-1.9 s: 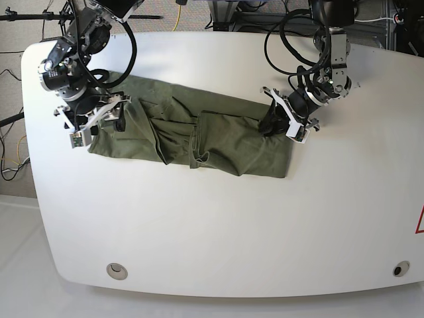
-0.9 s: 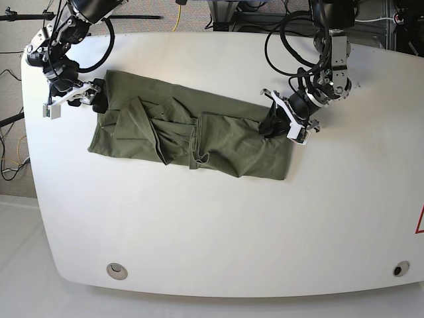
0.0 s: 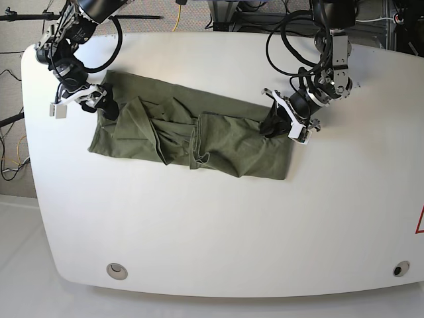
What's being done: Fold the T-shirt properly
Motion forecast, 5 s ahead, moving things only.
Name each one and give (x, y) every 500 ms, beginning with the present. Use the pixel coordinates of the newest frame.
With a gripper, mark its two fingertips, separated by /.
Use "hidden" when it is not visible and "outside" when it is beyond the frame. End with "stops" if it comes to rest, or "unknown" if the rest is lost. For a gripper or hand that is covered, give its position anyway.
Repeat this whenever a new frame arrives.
olive green T-shirt: (189, 127) (191, 128) (192, 128) (194, 128) (196, 129) (196, 126) (202, 128) (215, 131) (229, 133) (234, 135) (235, 135)
robot's right gripper: (115, 116)/(98, 107) (124, 117)/(107, 108) (130, 119)/(113, 110) (134, 121)/(116, 113) (150, 119)/(138, 116) (146, 115)/(143, 115) (147, 131)/(144, 131) (187, 131)/(185, 132) (204, 136)/(202, 137) (215, 140)/(212, 142) (242, 145)/(240, 146)

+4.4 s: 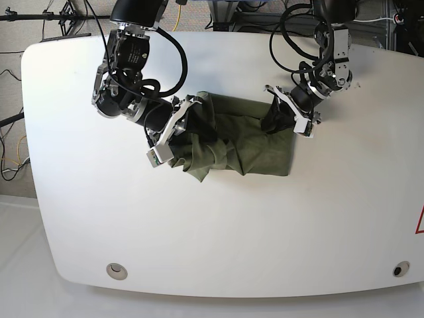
olive green T-shirt: (234, 134) (235, 135) (236, 135) (237, 135) (243, 134) (245, 134) (247, 134) (260, 133) (273, 131) stops
robot's left gripper: (271, 133)/(268, 131) (270, 132)/(267, 130) (269, 129)/(266, 128) (269, 128)/(266, 127) (269, 129)/(266, 127) (269, 129)/(266, 128) (269, 129)/(266, 127) (279, 131)/(275, 129) (303, 143)/(299, 142) (311, 141)/(307, 139) (312, 142)/(308, 140)
robot's right gripper: (213, 142)/(211, 143) (238, 144)/(236, 146) (238, 145)/(235, 147) (236, 140)/(233, 142) (257, 132)/(255, 134) (265, 133)/(245, 148) (260, 140)/(241, 155) (272, 138)/(253, 156) (273, 145)/(253, 163) (280, 142)/(260, 158) (294, 133)/(276, 152)

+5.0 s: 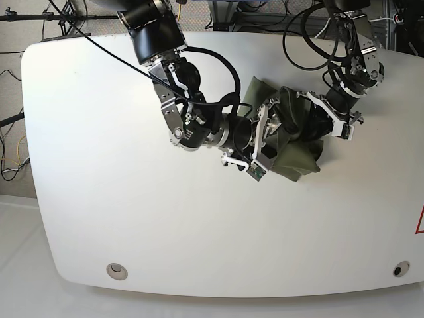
olive green T-shirt: (274, 131) (274, 131) (275, 131) (275, 131) (275, 131) (275, 131) (275, 131) (275, 133) (276, 142) stops
robot's left gripper: (312, 142)/(308, 140) (310, 141)/(306, 139) (313, 145)/(309, 143) (326, 151)/(322, 149) (331, 149)/(327, 148) (330, 148)/(326, 146) (328, 140)/(324, 139) (326, 133)/(322, 131) (332, 136)/(327, 135) (326, 132)/(321, 131) (312, 134)/(307, 133)
robot's right gripper: (294, 133)/(276, 152) (286, 149)/(269, 165) (270, 141)/(252, 159) (262, 129)/(243, 147) (263, 127)/(248, 141) (263, 128)/(263, 129) (286, 108)/(278, 120) (284, 112)/(273, 127) (289, 133)/(282, 143) (297, 148)/(290, 156) (271, 143)/(259, 157)

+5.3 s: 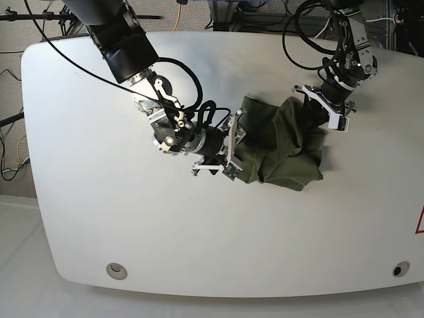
olive green T-shirt: (275, 144) (275, 144) (275, 144) (275, 144) (275, 144) (275, 144) (275, 144) (276, 144) (282, 146) (287, 146) (288, 146)
robot's left gripper: (308, 133)/(302, 131) (310, 134)/(305, 133) (307, 140)/(302, 138) (307, 146)/(301, 144) (306, 151)/(300, 149) (338, 181)/(332, 179) (356, 175)/(350, 174) (386, 164)/(380, 165) (401, 159)/(396, 160) (400, 155)/(394, 156) (400, 154)/(394, 154)
robot's right gripper: (253, 147)/(241, 161) (254, 159)/(240, 172) (277, 132)/(264, 146) (272, 136)/(258, 150) (257, 158)/(243, 170) (254, 150)/(240, 162) (258, 157)/(244, 170) (260, 141)/(247, 154) (278, 137)/(265, 150) (287, 146)/(275, 159) (292, 144)/(281, 158)

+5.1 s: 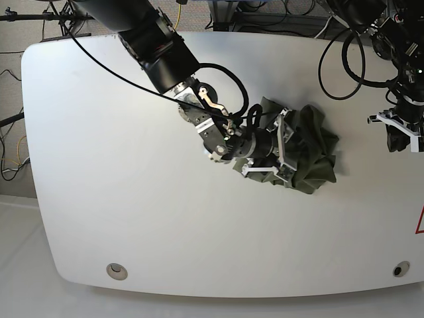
robot's left gripper: (400, 154)/(394, 154) (399, 152)/(393, 153) (398, 148)/(392, 148) (398, 146)/(392, 146) (398, 146)/(392, 147) (397, 147)/(392, 147) (393, 150)/(387, 150) (389, 151)/(383, 151) (343, 164)/(337, 162) (300, 156)/(299, 155) (304, 147)/(303, 146)
robot's right gripper: (298, 141)/(287, 156) (313, 141)/(303, 157) (318, 146)/(309, 162) (332, 148)/(322, 164) (339, 149)/(328, 163) (330, 132)/(320, 146) (326, 103)/(318, 119) (334, 109)/(327, 126) (323, 150)/(312, 165) (299, 167)/(295, 172) (283, 173)/(283, 173)

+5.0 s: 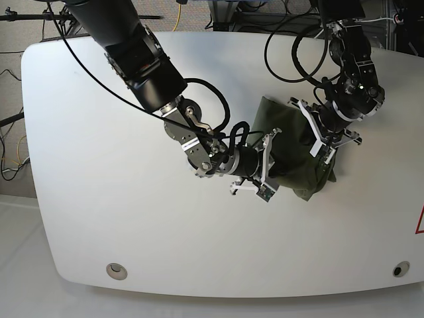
olive green T-shirt: (290, 148) (293, 146) (298, 145) (297, 142) (294, 142) (279, 144) (262, 147) (265, 147) (261, 145) stops
robot's left gripper: (304, 147)/(303, 146) (313, 138)/(313, 138) (311, 140)/(311, 140) (318, 158)/(317, 158) (311, 166)/(311, 165) (284, 173)/(284, 173) (253, 170)/(253, 170) (268, 172)/(268, 172) (280, 184)/(279, 183) (282, 175)/(282, 175) (301, 163)/(300, 163)
robot's right gripper: (283, 173)/(283, 173) (264, 171)/(263, 171) (265, 165)/(265, 165) (260, 158)/(260, 158) (254, 143)/(254, 144) (249, 125)/(249, 125) (251, 116)/(251, 117) (236, 127)/(236, 127) (226, 133)/(225, 134) (224, 156)/(224, 157) (235, 159)/(226, 168)

